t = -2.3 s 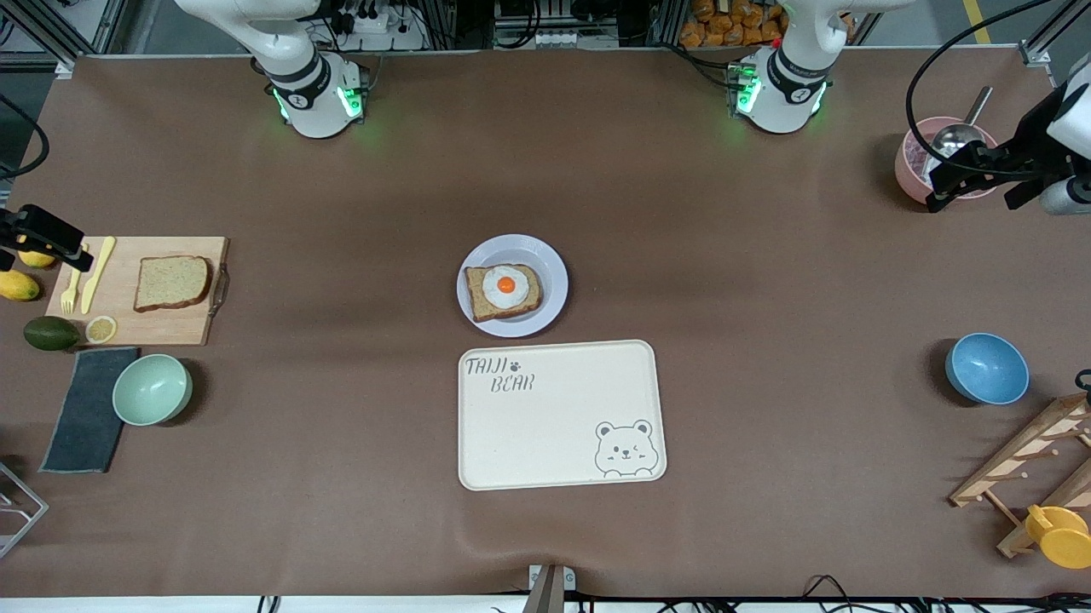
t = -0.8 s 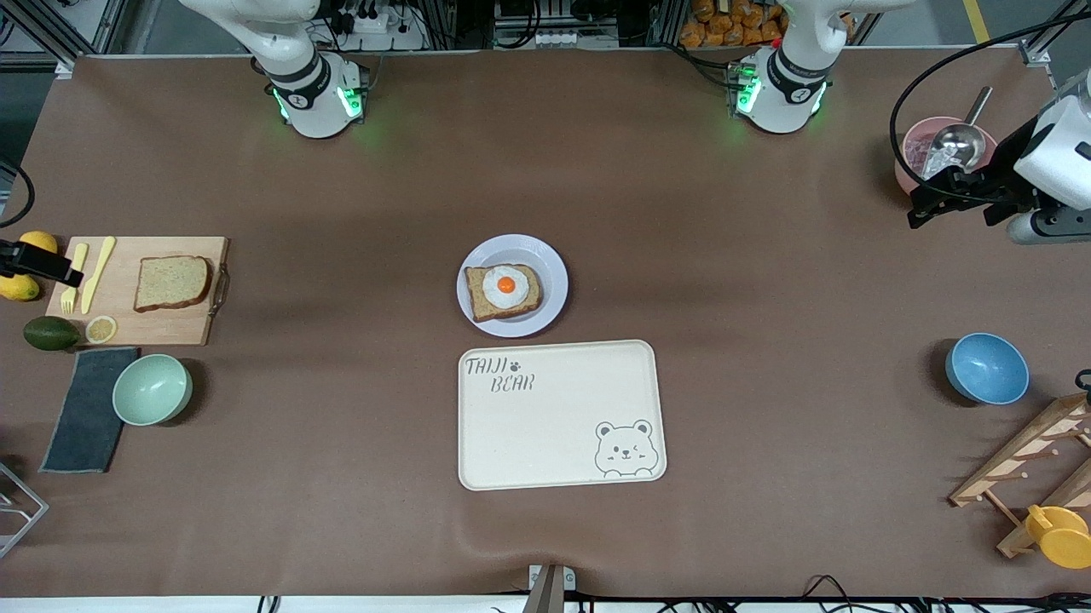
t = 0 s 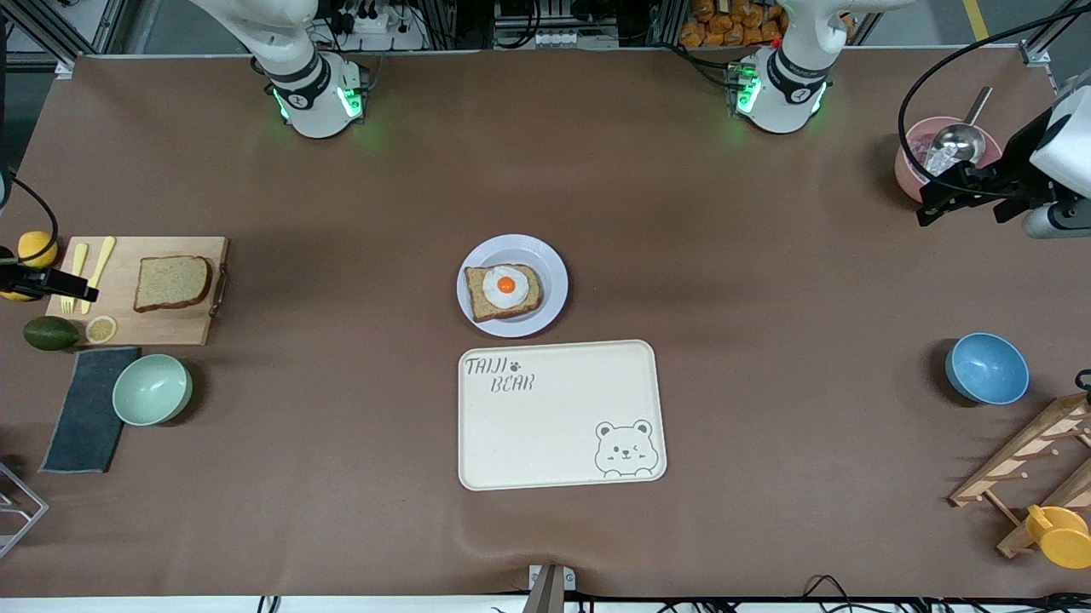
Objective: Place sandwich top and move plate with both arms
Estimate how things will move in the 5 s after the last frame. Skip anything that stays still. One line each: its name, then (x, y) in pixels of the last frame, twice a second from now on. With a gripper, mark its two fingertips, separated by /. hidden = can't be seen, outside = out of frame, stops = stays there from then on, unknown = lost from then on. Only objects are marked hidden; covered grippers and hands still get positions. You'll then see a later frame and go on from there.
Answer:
plain bread slice: (172, 283) (172, 283) (172, 283) (172, 283) (172, 283) (172, 283) (172, 283) (178, 283) (184, 278) (190, 273) (237, 283)
robot's right gripper: (42, 292)/(92, 296) (57, 302)/(103, 301) (85, 300)/(120, 297) (103, 301)/(133, 297) (120, 295)/(143, 291) (127, 289)/(147, 285) (139, 287)/(144, 286) (146, 286)/(148, 286) (144, 284)/(146, 284) (153, 276)/(155, 275) (191, 286)/(192, 285)

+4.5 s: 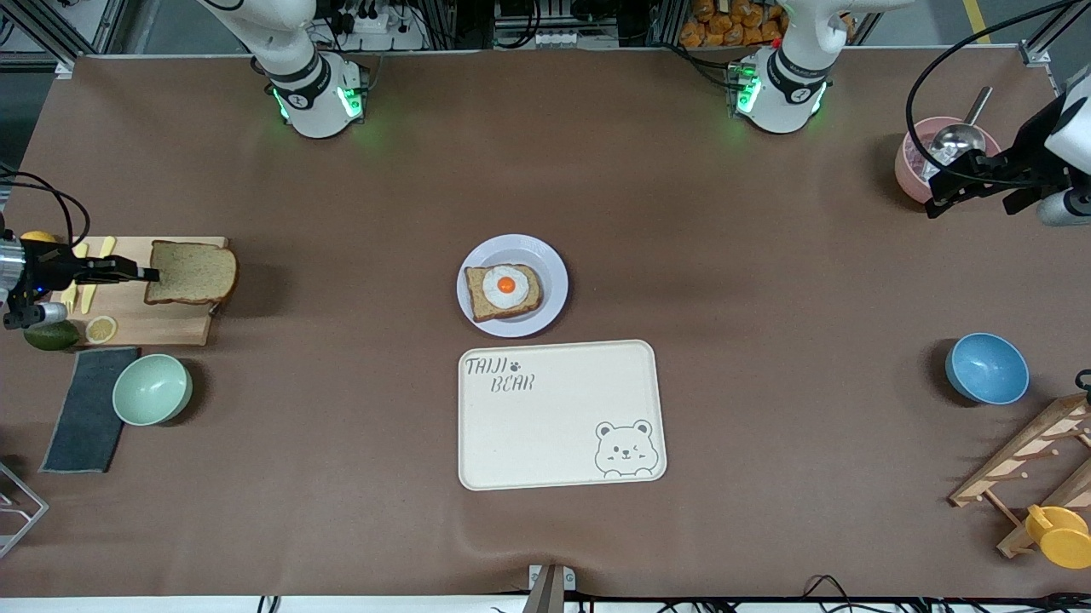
plain bread slice: (191, 272) (242, 284) (323, 290) (410, 282) (465, 278) (495, 278) (502, 280) stops
robot's left gripper: (931, 212)/(1003, 208) (937, 211)/(1009, 207) (935, 211)/(1007, 207) (930, 215)/(1001, 211) (926, 219)/(996, 215) (926, 219)/(996, 215) (926, 220)/(996, 215) (926, 220)/(996, 216) (925, 220)/(996, 216) (919, 237)/(983, 232) (845, 288)/(894, 286)
robot's right gripper: (155, 275)/(156, 275) (198, 287)/(199, 287) (293, 298)/(294, 298) (376, 284)/(378, 283) (441, 275)/(443, 275) (460, 280)/(462, 280) (471, 280)/(473, 280) (467, 281)/(478, 279) (463, 281)/(481, 279) (442, 284)/(468, 282) (349, 309)/(382, 304)

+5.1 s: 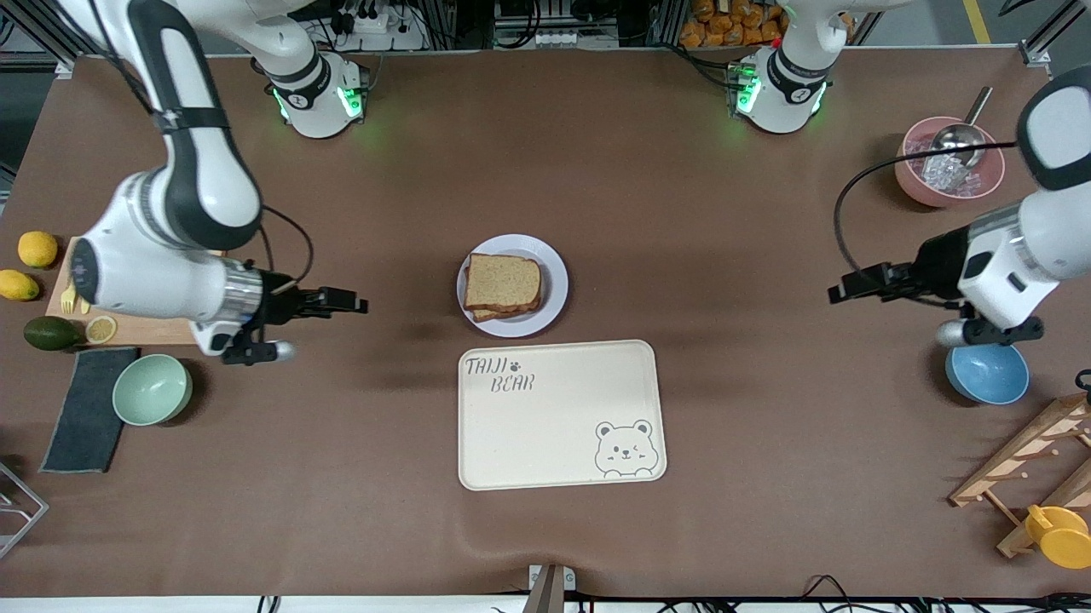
robot's left gripper: (834, 296)/(881, 294) (714, 320)/(754, 319) (633, 297)/(661, 298) (582, 290)/(602, 292) (573, 286)/(591, 289) (567, 281)/(581, 286) (561, 282)/(571, 288) (558, 281)/(565, 287) (554, 280)/(559, 284) (550, 285)/(550, 286) (546, 288)/(547, 289)
robot's right gripper: (334, 311)/(368, 306) (213, 321)/(253, 318) (128, 315)/(175, 310) (66, 283)/(120, 274) (19, 247)/(88, 241) (40, 241)/(106, 235) (19, 254)/(92, 248) (27, 259)/(97, 252) (31, 257)/(99, 254) (36, 255)/(103, 256) (39, 255)/(107, 256)

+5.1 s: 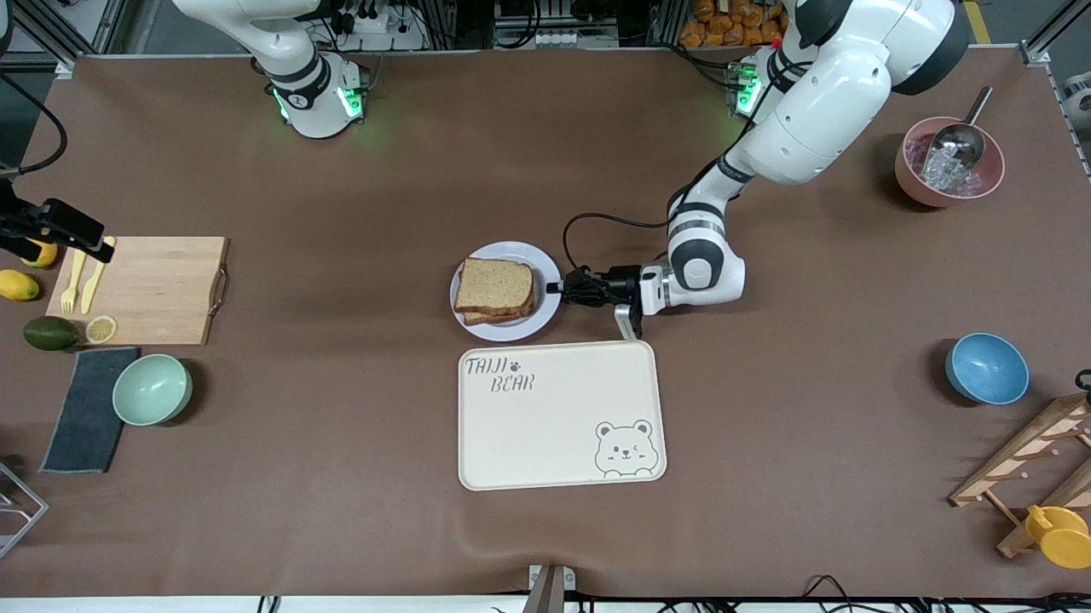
plain bread slice: (494, 286) (494, 300) (510, 330) (535, 365) (565, 391) (574, 397) (578, 399) (577, 400) (579, 399) stops
round white plate: (506, 291) (503, 304) (518, 332) (542, 365) (573, 390) (581, 395) (587, 398) stops
toast with fried egg: (496, 296) (495, 310) (508, 340) (533, 375) (563, 401) (572, 406) (577, 408) stops
robot's left gripper: (546, 290)/(547, 291) (548, 302)/(548, 303) (562, 325)/(562, 325) (583, 349)/(583, 349) (619, 378)/(619, 379) (628, 383)/(628, 383) (631, 384)/(631, 384) (627, 383)/(629, 384) (636, 383)/(641, 388) (661, 387)/(668, 388) (703, 380)/(717, 380)

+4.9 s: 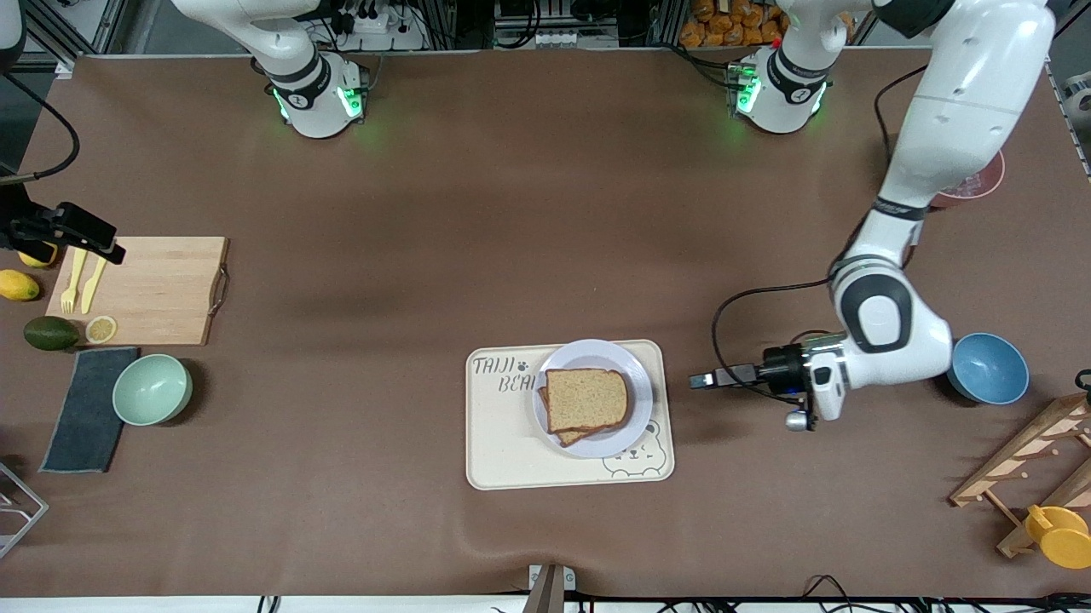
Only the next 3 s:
robot's left gripper: (691, 384)/(703, 384) (783, 360)/(806, 358) (842, 329)/(888, 327) (916, 278)/(981, 275) (978, 242)/(1050, 234) (971, 209)/(1045, 203) (963, 209)/(1036, 203)

